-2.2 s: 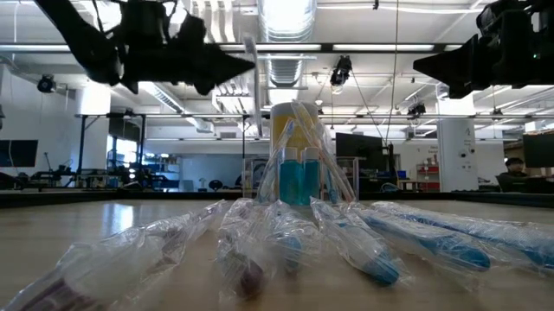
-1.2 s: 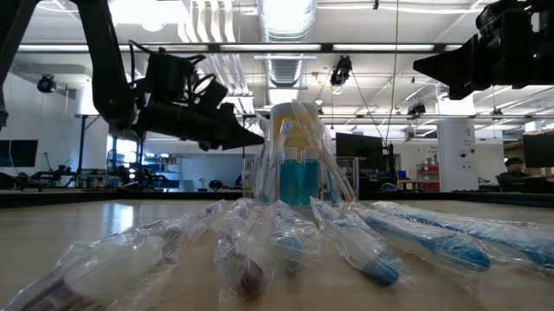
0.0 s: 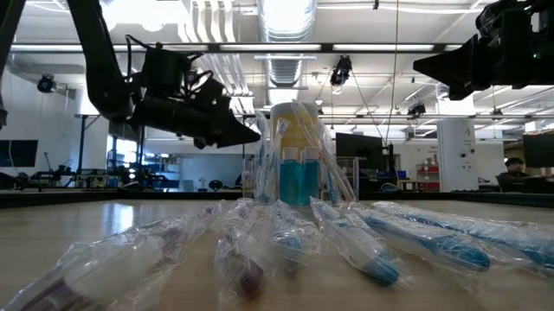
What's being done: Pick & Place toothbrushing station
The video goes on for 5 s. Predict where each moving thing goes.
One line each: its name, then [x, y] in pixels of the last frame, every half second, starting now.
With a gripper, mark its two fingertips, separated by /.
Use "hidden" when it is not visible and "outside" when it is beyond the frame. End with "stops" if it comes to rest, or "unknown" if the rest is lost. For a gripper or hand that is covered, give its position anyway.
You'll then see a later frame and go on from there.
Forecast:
robot's left gripper: [253, 133]/[255, 131] [235, 146]/[240, 144] [198, 86]/[195, 82] [160, 72]/[160, 72] [149, 90]/[149, 90] [142, 96]/[142, 96] [141, 96]/[141, 96] [138, 94]/[137, 93] [139, 92]/[138, 91] [139, 93]/[138, 92] [139, 97]/[138, 96]
robot's right gripper: [412, 66]/[412, 66] [412, 66]/[412, 66] [412, 68]/[412, 68] [412, 68]/[412, 68] [412, 68]/[412, 68] [412, 70]/[412, 70] [412, 77]/[412, 77] [411, 73]/[411, 73] [408, 88]/[408, 88] [379, 62]/[379, 62] [370, 82]/[370, 82]

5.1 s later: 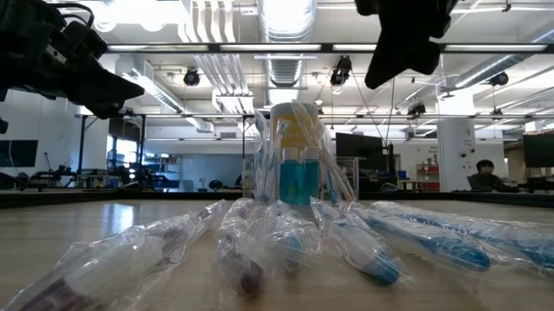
wrapped blue toothbrush: [478, 233] [478, 233] [478, 233] [478, 233] [478, 233] [478, 233] [488, 233] [481, 220] [463, 109] [515, 8] [476, 29]
wrapped blue toothbrush: [422, 238] [422, 238] [422, 238] [422, 238] [422, 238] [422, 238] [422, 238] [424, 239] [440, 245] stops
robot's right gripper: [367, 85]/[368, 87] [372, 91]/[385, 111] [402, 137]/[423, 154] [416, 156]/[438, 166] [411, 170]/[437, 180] [416, 215]/[442, 225] [442, 241]/[460, 244] [460, 249]/[463, 248] [417, 105]/[417, 106] outside outside

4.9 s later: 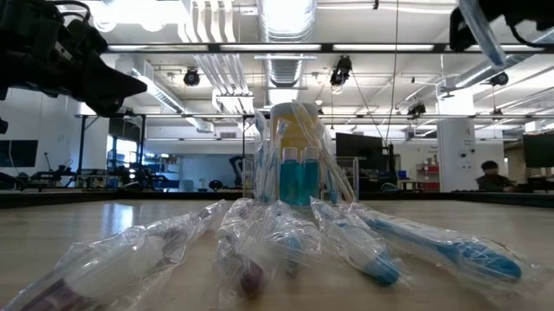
wrapped blue toothbrush: [478, 24] [471, 48] [461, 45] [402, 15] [329, 45] [323, 121] [330, 148] [328, 153] stops
robot's left gripper: [143, 93]/[142, 92] [143, 92]/[142, 92] [143, 93]/[142, 92] [149, 90]/[149, 89] [149, 92]/[148, 91] [148, 107]/[148, 106] stops
robot's right gripper: outside [451, 13]/[449, 14] [445, 20]/[443, 21] outside [318, 28]/[318, 29] [309, 101]/[310, 101] [316, 137]/[317, 137] [317, 154]/[317, 154] [329, 135]/[332, 139] [369, 100]/[368, 106] [417, 55]/[417, 55]

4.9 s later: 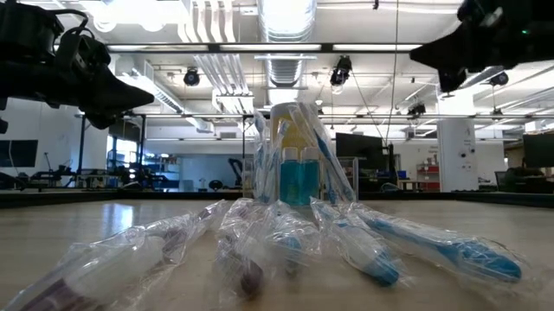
wrapped purple toothbrush: [117, 262] [117, 262] [117, 262] [117, 262] [117, 262] [117, 262] [117, 262] [117, 262] [104, 258] [66, 232] [62, 230]
robot's left gripper: [149, 104]/[148, 103] [149, 103]/[148, 102] [149, 104]/[148, 103] [155, 45]/[155, 45] [185, 52]/[185, 51] [181, 127]/[185, 110] [182, 187]/[208, 178] [169, 199]/[192, 203] [145, 223]/[161, 234] [113, 177]/[124, 183] [102, 228]/[132, 234]
robot's right gripper: [409, 56]/[408, 56] [437, 54]/[437, 54] [436, 53]/[436, 53] [436, 56]/[436, 56] [434, 60]/[434, 60] [434, 61]/[434, 61] [434, 67]/[434, 67] [434, 72]/[434, 72] [434, 81]/[434, 81] stops

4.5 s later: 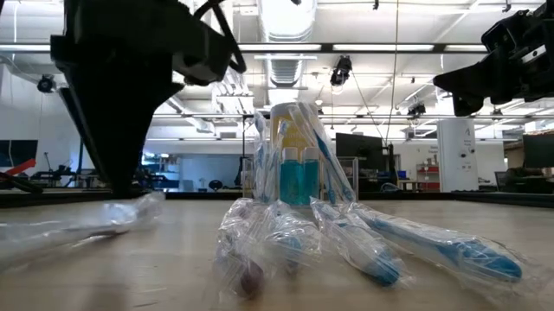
wrapped purple toothbrush: [66, 232] [62, 230] [58, 228] [61, 227] [94, 131] [113, 62] [120, 43] [125, 49] [128, 90] [136, 24] [202, 15]
robot's left gripper: [113, 177]/[124, 183] [102, 228]/[132, 234] [91, 238]/[95, 252] [77, 244]/[76, 249] [147, 147]/[146, 147] outside outside [126, 33]/[126, 33] [121, 64]/[121, 64] [127, 22]/[127, 22] outside
robot's right gripper: [434, 82]/[434, 82] [434, 84]/[434, 84] [434, 82]/[434, 82] [434, 84]/[434, 84] [434, 84]/[434, 84] [434, 79]/[434, 79] [434, 77]/[433, 77] [433, 75]/[433, 75] [433, 69]/[433, 69] [433, 75]/[433, 75] [433, 62]/[433, 62]

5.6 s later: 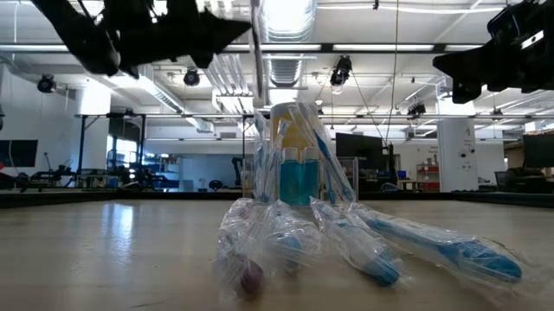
wrapped purple toothbrush: [257, 48] [264, 115] [264, 145] [257, 148] [261, 149] [272, 149] stops
robot's left gripper: [245, 26]/[245, 26] [257, 87]/[257, 87] [260, 117]/[260, 117] [243, 144]/[243, 144] [240, 133]/[240, 130] [179, 56]/[176, 53] [159, 64]/[159, 64] [132, 70]/[132, 70] [130, 74]/[128, 73] [131, 78]/[129, 77] [131, 82]/[129, 81]
robot's right gripper: [433, 62]/[433, 62] [432, 66]/[432, 66] [432, 68]/[432, 68] [431, 72]/[431, 72] [430, 72]/[430, 72] [430, 77]/[430, 77] [420, 79]/[420, 79] [418, 95]/[418, 95] [409, 96]/[409, 96] [404, 154]/[404, 154] [360, 183]/[363, 183]

